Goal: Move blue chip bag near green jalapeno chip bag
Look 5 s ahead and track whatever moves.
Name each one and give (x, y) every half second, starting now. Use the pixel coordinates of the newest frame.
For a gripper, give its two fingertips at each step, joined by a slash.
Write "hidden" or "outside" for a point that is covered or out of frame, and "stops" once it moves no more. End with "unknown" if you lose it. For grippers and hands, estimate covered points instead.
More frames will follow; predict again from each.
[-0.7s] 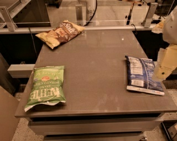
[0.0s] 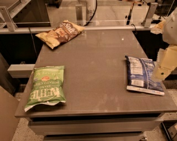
robot gripper: (154, 80)/(151, 31) (150, 86)/(147, 40) (147, 90)/(144, 47) (145, 94)/(141, 54) (144, 99)/(141, 60) (144, 102)/(143, 65) (144, 102)/(144, 70) (142, 93)/(144, 75) (142, 89)/(143, 77) (142, 87)/(143, 78) (142, 87)/(143, 78)

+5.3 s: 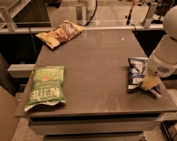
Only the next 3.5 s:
blue chip bag: (144, 75) (126, 63) (107, 51) (91, 44) (78, 49) (64, 53) (60, 56) (62, 62)
robot gripper: (142, 87)/(143, 78) (125, 75)/(126, 66) (108, 63)/(109, 54) (93, 56)/(93, 47) (82, 59)/(80, 50) (71, 62)/(68, 52) (67, 65)/(63, 53) (74, 72)/(59, 49)

